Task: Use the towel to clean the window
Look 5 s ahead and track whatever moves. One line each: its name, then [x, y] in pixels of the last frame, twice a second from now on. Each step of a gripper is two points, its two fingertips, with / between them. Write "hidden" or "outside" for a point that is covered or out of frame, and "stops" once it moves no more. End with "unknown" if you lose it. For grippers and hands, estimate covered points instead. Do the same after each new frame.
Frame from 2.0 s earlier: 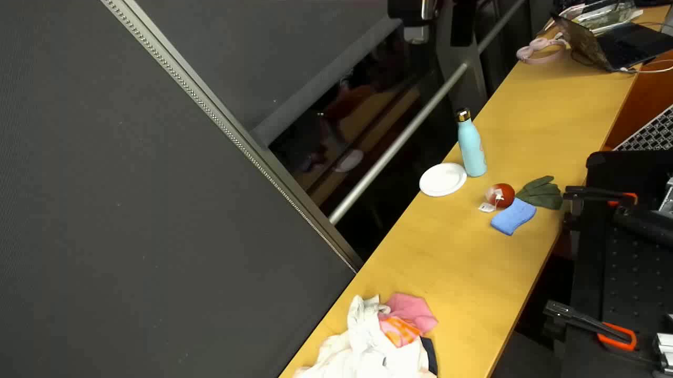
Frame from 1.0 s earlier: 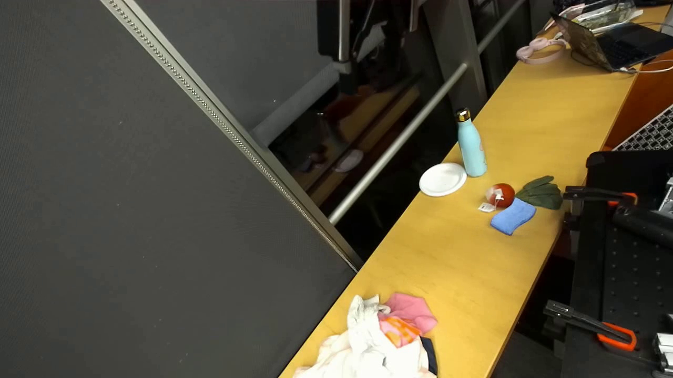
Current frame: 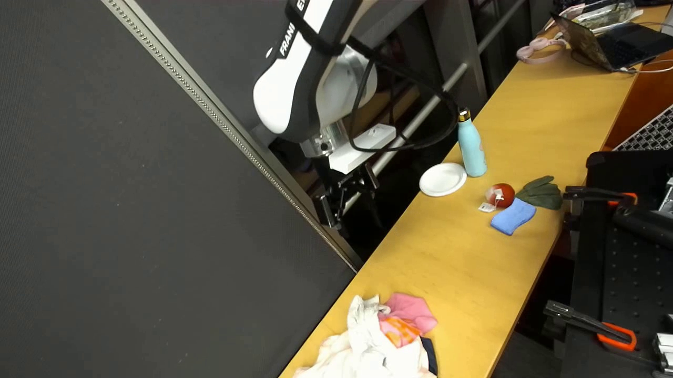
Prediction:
white towel: [376, 341] [376, 341] [376, 341] [376, 341] [376, 341] [376, 341] [378, 342] [379, 344] [376, 346] [363, 345] [369, 316]
gripper: [373, 208]/[348, 232] [365, 209]/[341, 236] [363, 254]/[340, 288] [391, 269]/[373, 304] [399, 286]/[383, 320] [373, 297]/[355, 330] [370, 310]/[353, 344] [368, 324]/[360, 340] [356, 338]/[356, 338] [322, 325]/[322, 326] [307, 285]/[307, 286]

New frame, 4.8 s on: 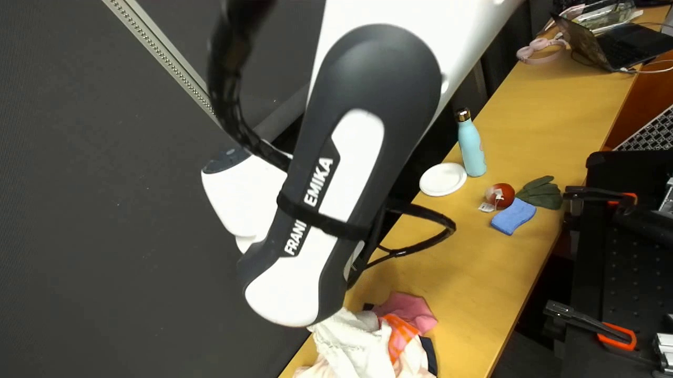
white towel: [351, 341] [395, 279] [437, 230] [458, 273] [459, 299] [459, 302] [459, 303] [460, 303] [455, 303] [449, 300] [446, 294]
gripper: [310, 308]/[310, 308] [333, 239]/[333, 239] [409, 185]/[409, 185] [434, 248]/[434, 249] [447, 259]/[447, 259] [450, 264]/[443, 273] [458, 276]/[441, 302] [475, 269]/[457, 298] [478, 272]/[460, 299] [463, 274]/[445, 299] [456, 282]/[448, 292]

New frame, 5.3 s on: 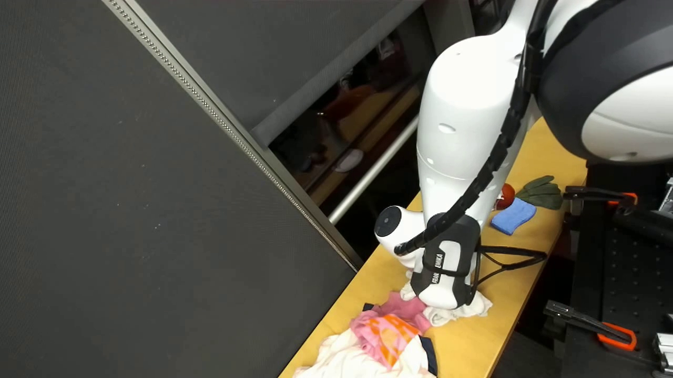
white towel: [447, 291] [439, 257] [431, 208] [409, 175] [382, 144] [373, 131] [371, 123] [377, 115] [381, 120] [375, 126] [375, 112]
gripper: [454, 283]/[451, 286] [444, 246]/[441, 249] [434, 198]/[432, 202] [408, 157]/[406, 161] [376, 127]/[374, 130] [357, 131]/[355, 135] [362, 116]/[361, 120] [366, 92]/[365, 95] [380, 100]/[379, 104] [361, 116]/[361, 119] [348, 93]/[348, 97]

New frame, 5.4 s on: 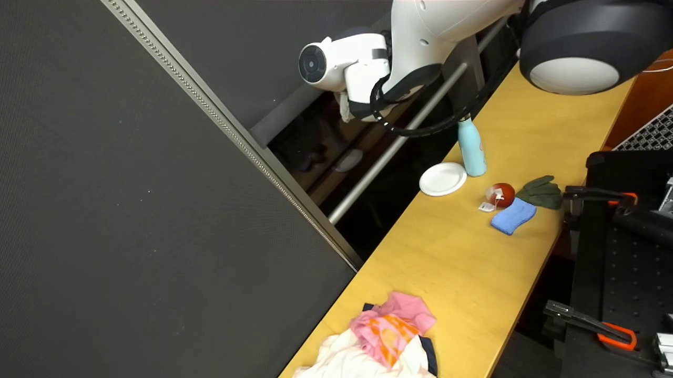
white towel: [375, 101] [379, 120] [383, 135] [386, 125] [389, 115] [389, 114] [379, 151] [382, 190] [429, 217] [472, 237] [475, 258]
gripper: [362, 78]/[362, 82] [392, 90]/[392, 94] [364, 119]/[364, 123] [345, 86]/[345, 90] [380, 61]/[380, 65] [376, 97]/[376, 101] [363, 139]/[363, 143] [367, 170]/[367, 174] [423, 201]/[424, 206] [472, 218]/[472, 222] [471, 243]/[471, 250]

